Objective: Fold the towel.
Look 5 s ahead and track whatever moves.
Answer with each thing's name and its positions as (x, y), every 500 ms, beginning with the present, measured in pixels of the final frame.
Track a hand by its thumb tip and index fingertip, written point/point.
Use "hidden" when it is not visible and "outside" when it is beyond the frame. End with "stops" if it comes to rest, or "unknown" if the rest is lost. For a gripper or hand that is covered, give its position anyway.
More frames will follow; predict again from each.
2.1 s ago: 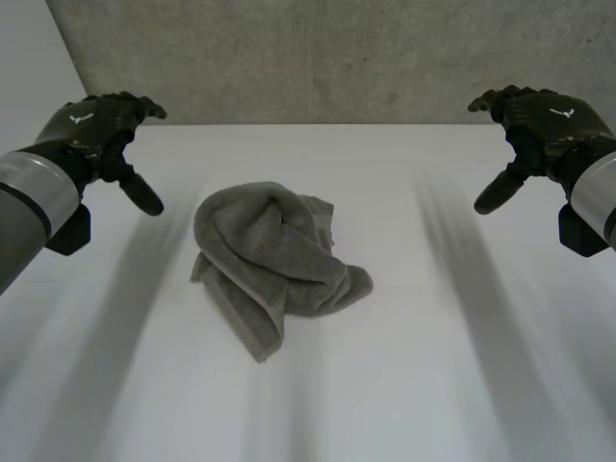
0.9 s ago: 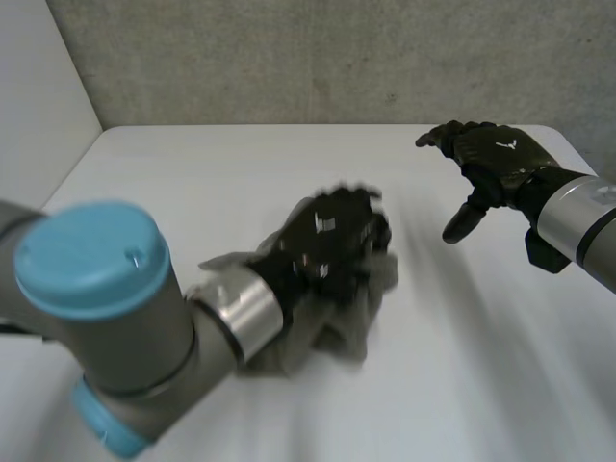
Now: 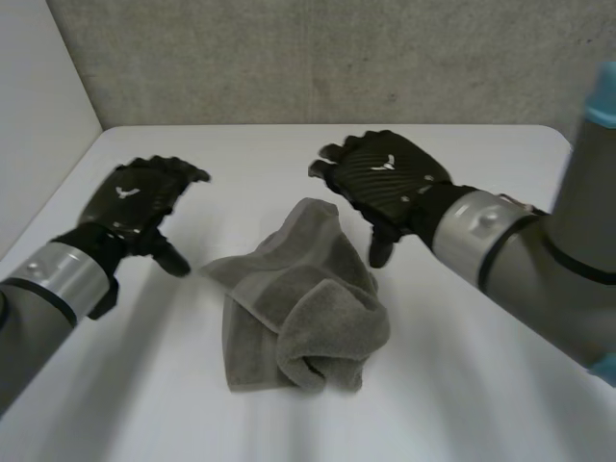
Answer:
gray towel: (300, 304) (300, 304) (300, 295) (326, 297) (326, 297) (333, 274) (345, 250) (343, 262) (343, 261) (347, 260) (348, 260)
left hand: (184, 271)/(208, 178) (160, 274)/(172, 191) (165, 278)/(178, 194) (234, 300)/(261, 215) (263, 262)/(282, 203) (218, 234)/(228, 210) (169, 247)/(183, 204) (182, 288)/(215, 213) (188, 312)/(225, 252) (197, 289)/(233, 243) (211, 294)/(240, 243)
right hand: (376, 263)/(311, 171) (271, 319)/(234, 240) (275, 257)/(253, 222) (351, 260)/(334, 214) (348, 264)/(331, 221) (424, 233)/(413, 207) (509, 228)/(494, 189) (485, 277)/(441, 207) (494, 310)/(443, 253) (497, 270)/(462, 235) (500, 261)/(477, 236)

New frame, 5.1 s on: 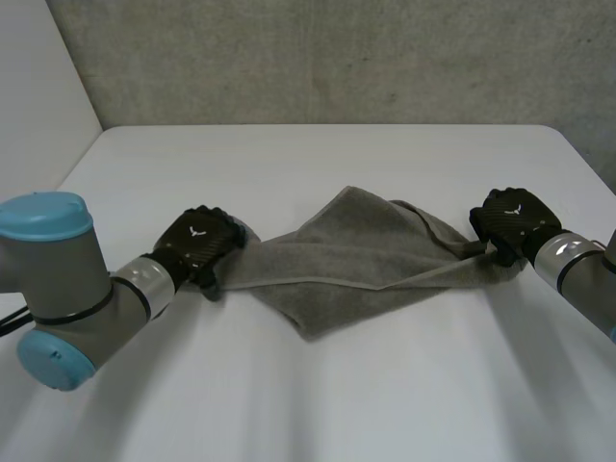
gray towel: (348, 260) (356, 260) (349, 259) (343, 259) (345, 257) (349, 252) (334, 270) (331, 273) (313, 167) (293, 96) (308, 222)
left hand: (214, 295)/(242, 244) (237, 287)/(264, 243) (232, 264)/(251, 231) (227, 246)/(241, 221) (222, 243)/(235, 218) (210, 238)/(222, 212) (183, 273)/(197, 247) (182, 269)/(193, 252) (160, 117)/(163, 90) outside (161, 259)/(174, 235)
right hand: (500, 259)/(480, 237) (500, 263)/(480, 240) (499, 308)/(460, 263) (501, 337)/(449, 280) (510, 289)/(474, 255) (516, 220)/(492, 188) (523, 250)/(503, 220) (508, 267)/(484, 233) (500, 93)/(480, 60) outside (469, 278)/(445, 242)

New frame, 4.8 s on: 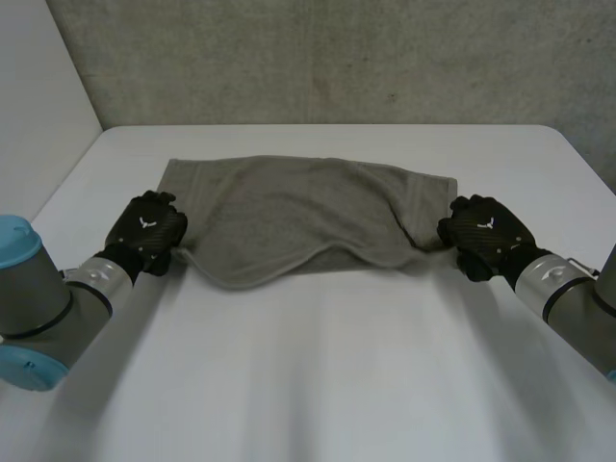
gray towel: (306, 218) (310, 228) (310, 228) (310, 228) (313, 229) (316, 230) (316, 228) (313, 224) (310, 220) (302, 204) (296, 224)
left hand: (166, 264)/(178, 241) (154, 253)/(167, 226) (147, 247)/(159, 222) (144, 244)/(155, 220) (144, 244)/(155, 220) (144, 244)/(155, 220) (147, 225)/(156, 205) (150, 209)/(159, 192) (151, 208)/(160, 191) (117, 176)/(127, 155) (123, 197)/(132, 173)
right hand: (470, 272)/(445, 238) (469, 287)/(446, 248) (471, 300)/(438, 257) (474, 296)/(441, 259) (467, 282)/(439, 234) (480, 295)/(447, 245) (485, 315)/(450, 267) (476, 309)/(447, 266) (475, 287)/(450, 255) (525, 167)/(510, 138) (536, 186)/(523, 158)

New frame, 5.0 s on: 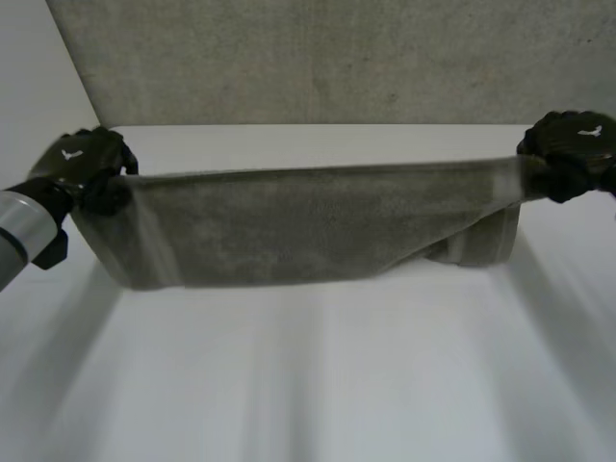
gray towel: (296, 224) (298, 231) (303, 231) (310, 229) (316, 227) (317, 217) (319, 206) (320, 209) (321, 227) (321, 240) (321, 253)
left hand: (123, 197)/(132, 173) (153, 199)/(165, 176) (152, 190)/(165, 168) (145, 179)/(158, 157) (137, 168)/(150, 146) (140, 175)/(154, 154) (143, 182)/(158, 162) (145, 201)/(160, 182) (145, 223)/(159, 204) (143, 221)/(158, 201) (142, 219)/(157, 198)
right hand: (536, 186)/(523, 158) (508, 199)/(494, 173) (511, 196)/(495, 168) (521, 188)/(504, 159) (531, 180)/(513, 149) (519, 188)/(501, 159) (507, 196)/(489, 169) (498, 228)/(483, 203) (498, 260)/(485, 237) (505, 239)/(491, 215) (511, 217)/(496, 193)

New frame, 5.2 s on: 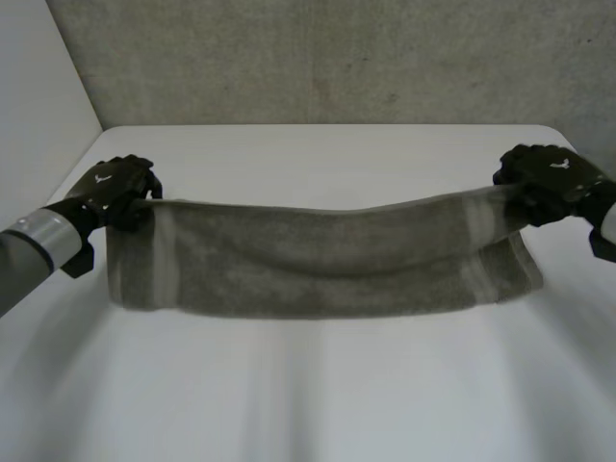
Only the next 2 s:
left hand: (141, 218)/(157, 197) (160, 222)/(172, 201) (165, 244)/(179, 208) (161, 227)/(181, 167) (159, 269)/(182, 208)
right hand: (514, 209)/(499, 184) (509, 230)/(498, 207) (493, 247)/(468, 197) (522, 218)/(499, 144) (526, 299)/(493, 236)

